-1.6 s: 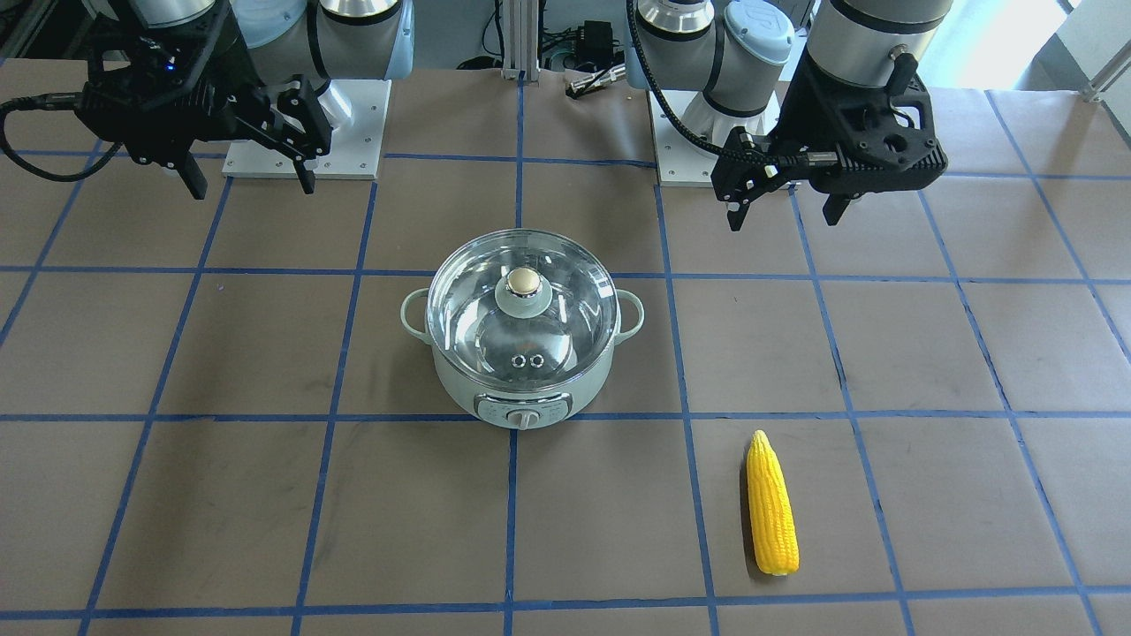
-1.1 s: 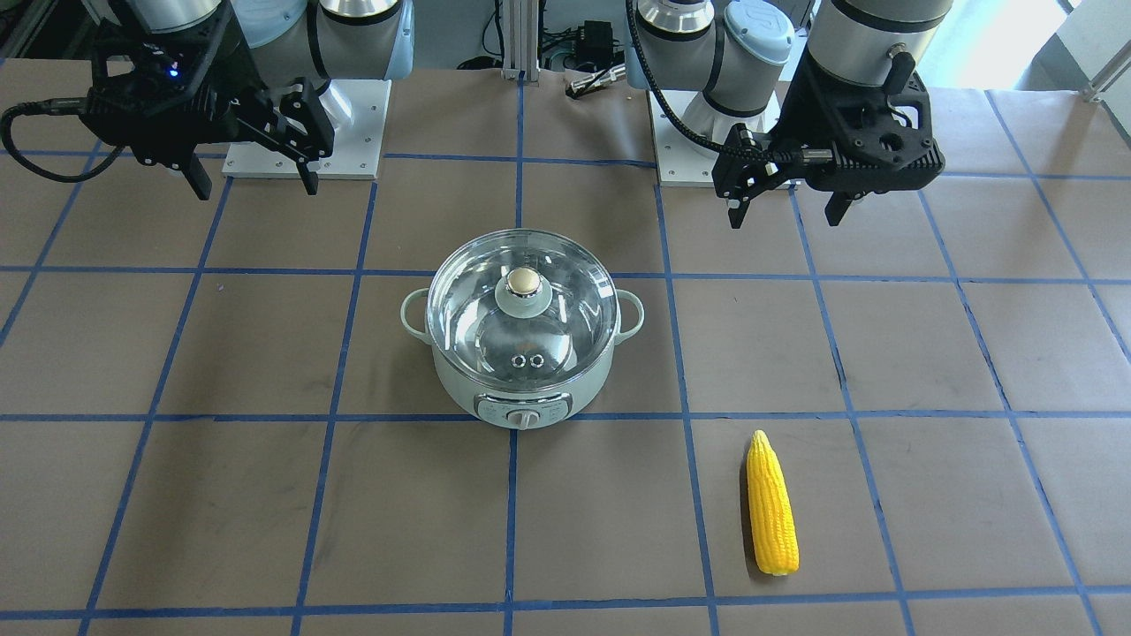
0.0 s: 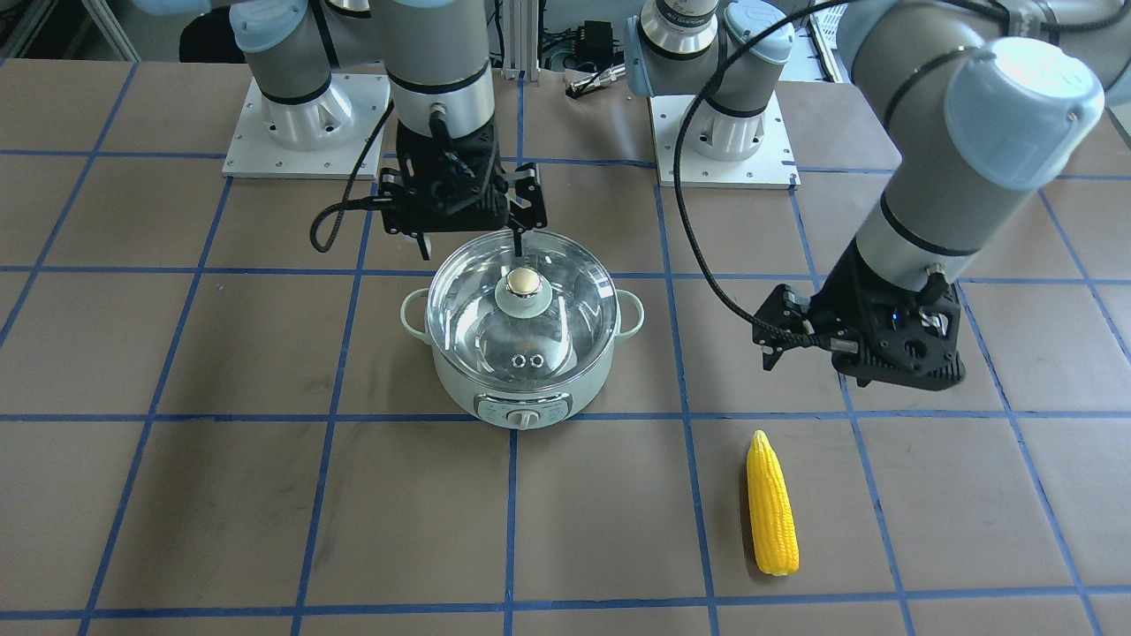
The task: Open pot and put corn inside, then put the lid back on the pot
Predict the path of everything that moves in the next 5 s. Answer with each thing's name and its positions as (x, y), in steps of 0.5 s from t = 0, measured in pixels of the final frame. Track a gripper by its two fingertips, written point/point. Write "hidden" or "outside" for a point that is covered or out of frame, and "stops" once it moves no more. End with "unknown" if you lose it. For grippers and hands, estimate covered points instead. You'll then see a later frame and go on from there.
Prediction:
glass pot lid: (523, 304) (523, 304) (523, 304) (520, 304) (481, 310) (442, 315) (368, 322) (247, 331) (214, 331) stops
yellow corn cob: (771, 504) (771, 504) (771, 504) (771, 504) (775, 505) (779, 506) (771, 492) (747, 457) (680, 410) (594, 358) (533, 323)
robot's left gripper: (854, 377)/(769, 363) (864, 438)/(789, 428) (825, 460)/(760, 460) (808, 467)/(749, 478) (803, 473)/(746, 486) (793, 475)/(746, 488) (785, 477)/(760, 485) (765, 438)/(738, 447) (653, 352)/(630, 358) (558, 295)/(535, 299) (540, 272)/(518, 276)
robot's right gripper: (511, 257)/(427, 257) (554, 285)/(481, 283) (555, 298)/(486, 296) (550, 299)/(494, 298) (541, 301)/(503, 300) (521, 299)/(480, 298) (368, 304)/(318, 303) (233, 315)/(179, 313) (224, 313)/(170, 311) stops

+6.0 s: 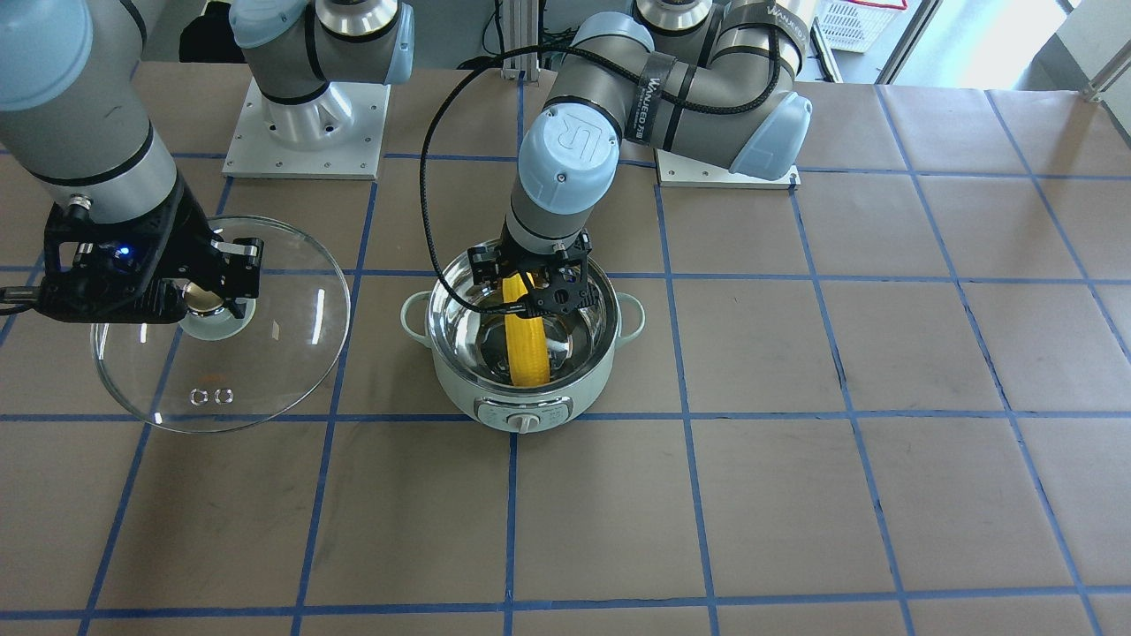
glass pot lid: (223, 323) (243, 320) (305, 315) (401, 311) (496, 306) (530, 307) (528, 312) stops
robot's left gripper: (544, 273)/(496, 283) (560, 266)/(493, 278) (622, 275)/(544, 278) (749, 285)/(664, 286) (807, 267)/(716, 262) (830, 256)/(741, 253) (815, 247)/(730, 244) stops
robot's right gripper: (233, 307)/(180, 305) (242, 305)/(190, 302) (317, 298)/(267, 294) (445, 288)/(399, 284) (538, 290)/(497, 287) (550, 298)/(511, 296) (544, 307)/(505, 304) stops

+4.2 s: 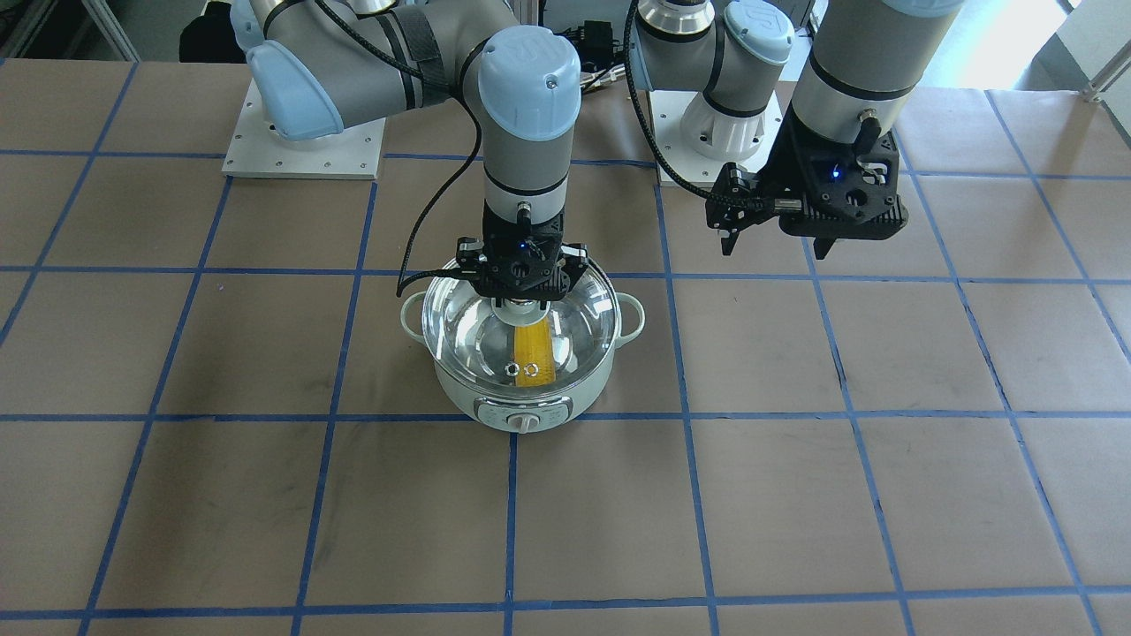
robot's left gripper: (812, 253)/(728, 251) (813, 251)/(728, 247) (814, 250)/(729, 246) (814, 262)/(729, 257) (821, 239)/(734, 234) (827, 228)/(739, 222) (826, 237)/(739, 231) (821, 238)/(735, 231) (809, 235)/(724, 224) stops
robot's right gripper: (535, 309)/(497, 306) (535, 308)/(497, 305) (539, 305)/(500, 302) (541, 303)/(503, 300) (540, 301)/(502, 299) (540, 305)/(502, 302) (544, 305)/(497, 302) (528, 310)/(460, 308) (398, 244)/(309, 246) (339, 207)/(240, 210) (329, 207)/(230, 210)

